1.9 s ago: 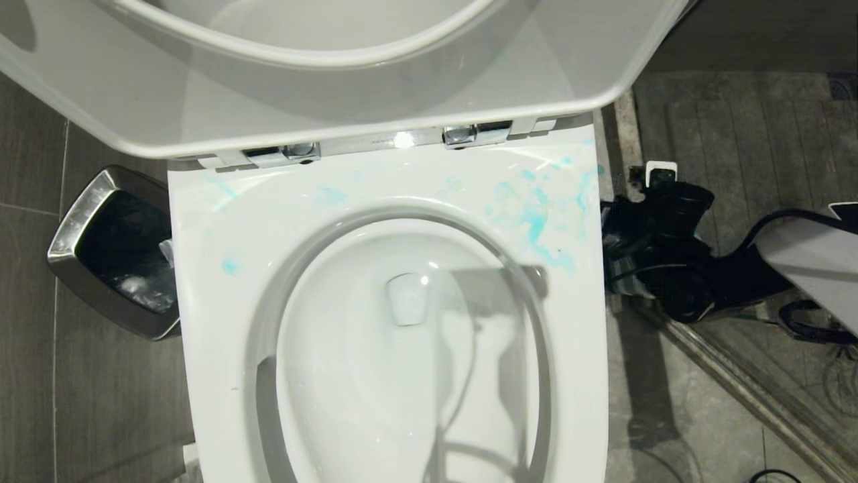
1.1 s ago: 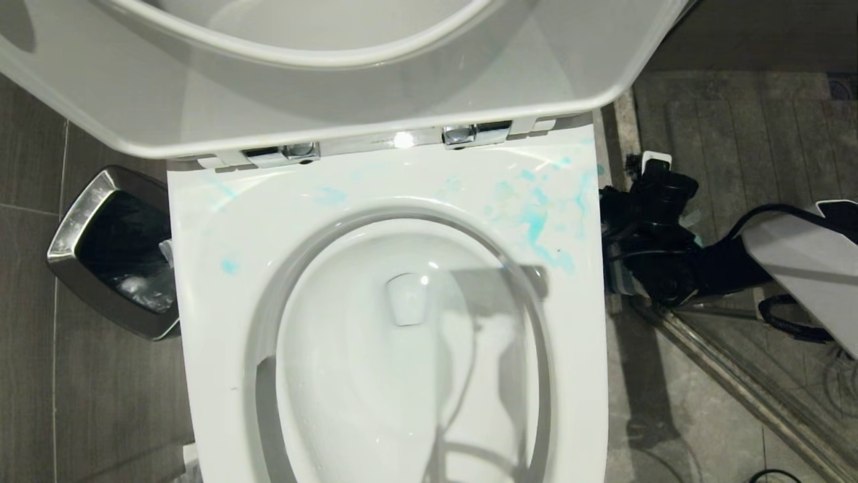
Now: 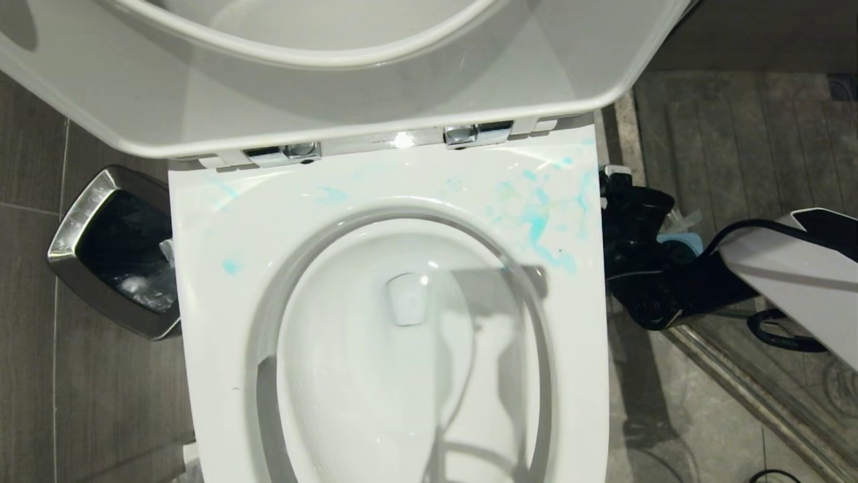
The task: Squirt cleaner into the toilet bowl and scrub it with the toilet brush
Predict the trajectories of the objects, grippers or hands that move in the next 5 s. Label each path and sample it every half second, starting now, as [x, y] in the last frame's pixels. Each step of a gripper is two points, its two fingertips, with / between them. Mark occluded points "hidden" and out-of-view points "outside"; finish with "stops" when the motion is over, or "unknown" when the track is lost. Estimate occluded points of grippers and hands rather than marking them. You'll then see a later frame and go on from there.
robot's right gripper: [564, 202]/[565, 202] [564, 202]/[565, 202] [566, 195]/[567, 195] [564, 188]/[565, 188] [562, 178]/[563, 178] [558, 171]/[559, 171] [556, 161]/[557, 161] [549, 158]/[550, 158] [558, 173]/[559, 173] [569, 196]/[570, 196] [567, 234]/[567, 234]

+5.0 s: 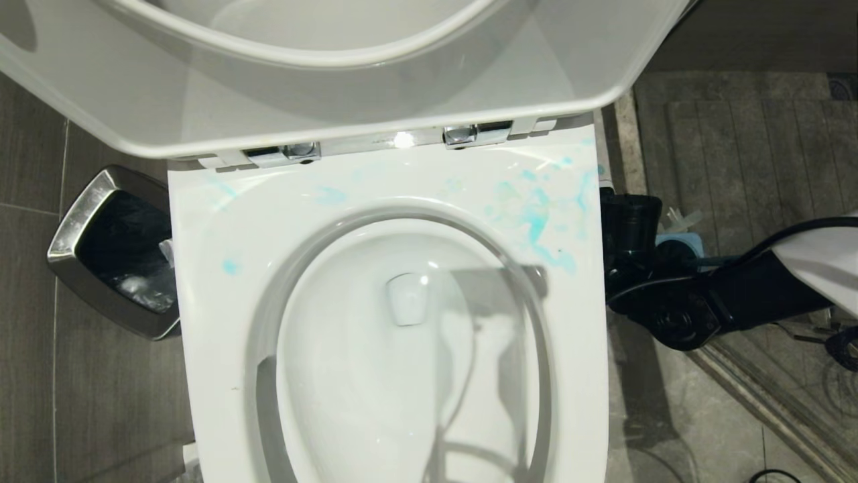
robot's right gripper: [567, 234]/[567, 234] [587, 264]/[588, 264] [575, 258]/[592, 256] [549, 242]/[588, 238] [518, 231]/[564, 224] [504, 212]/[554, 201] [500, 198]/[551, 181] [508, 181]/[561, 163] [512, 175]/[566, 156] [527, 176]/[580, 158] [520, 176]/[572, 154]

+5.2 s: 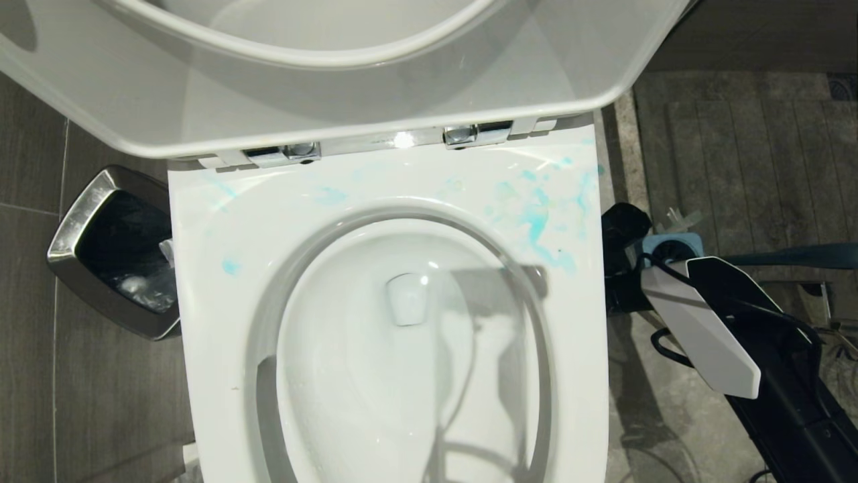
robot's right gripper: [518, 175]/[570, 153] [518, 174]/[570, 151] [532, 169]/[557, 158] [529, 189]/[552, 179] [532, 198]/[551, 190] [531, 208]/[558, 195] [527, 217]/[567, 199] [524, 196]/[572, 172] [518, 192]/[567, 165] [519, 176]/[571, 152] [522, 172]/[565, 152]

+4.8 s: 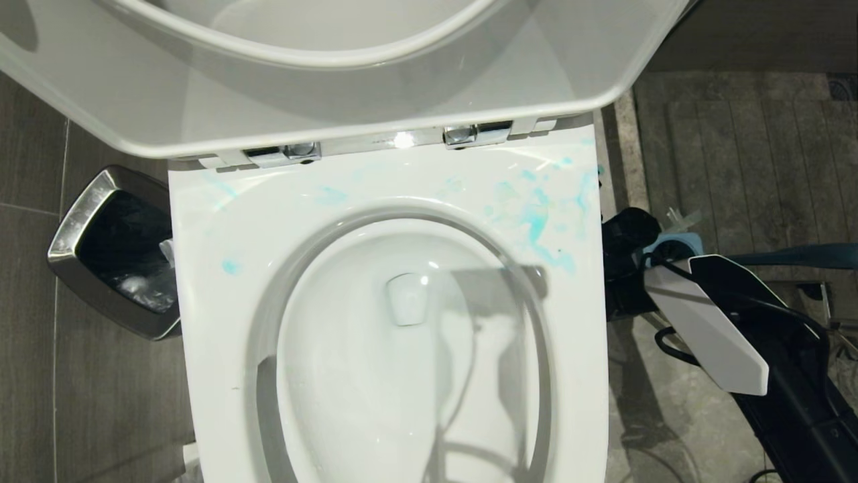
white cleaner bottle with orange cap: hidden hidden hidden [579, 201] [628, 158] [677, 116] [718, 101] [753, 110] [759, 121] [742, 130] [739, 127]
robot's right gripper: [518, 174]/[571, 150] [529, 168]/[557, 155] [538, 159]/[565, 148] [549, 161]/[577, 150] [593, 152]/[629, 142] [641, 102]/[689, 91] [716, 65]/[777, 58] [764, 62]/[833, 52] [753, 83]/[823, 66] [715, 117]/[781, 96] [707, 116]/[775, 90]

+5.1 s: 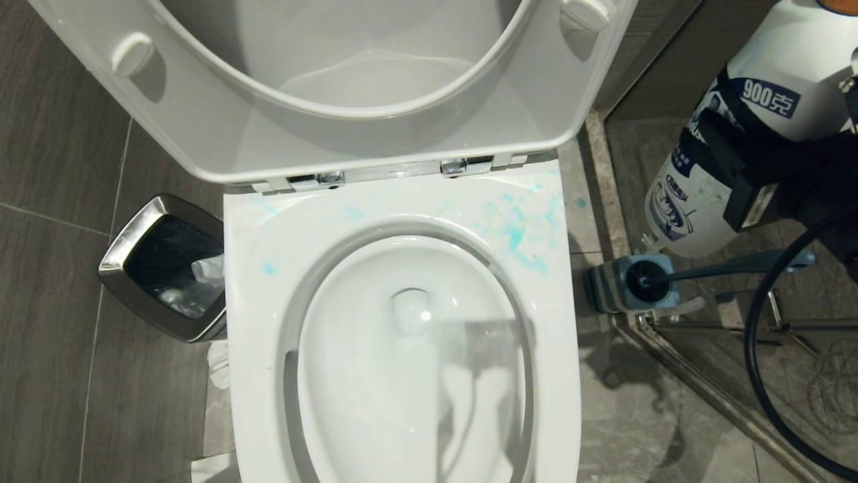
white cleaner bottle with orange cap: [739, 126] [735, 127] [698, 133] [644, 140] [559, 149] [558, 159] [579, 174] [564, 181] [596, 175] [598, 178] [588, 180]
robot's right gripper: [708, 115]/[776, 89] [699, 120]/[766, 93] [686, 129]/[750, 100] [611, 148]/[663, 118] [549, 153]/[587, 111] [558, 175]/[580, 121] [550, 194]/[548, 143] [524, 213]/[504, 170] [545, 222]/[520, 182] [535, 225]/[506, 187] [529, 224]/[503, 184]

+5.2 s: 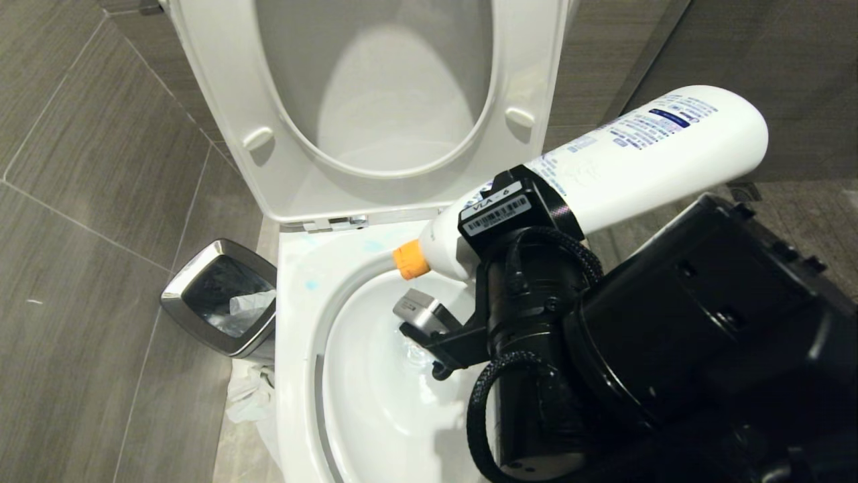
white cleaner bottle with orange cap: [590, 176] [611, 197] [599, 187] [649, 82] [791, 60] hidden hidden [743, 23] [654, 61] [619, 94] [601, 114]
robot's right gripper: [530, 219]/[507, 177] [547, 220]/[537, 172] [569, 203]/[598, 150] [612, 97]/[681, 48] outside [781, 0]/outside outside outside [644, 19]/[687, 5] [611, 79]/[646, 70] [574, 132]/[604, 126]

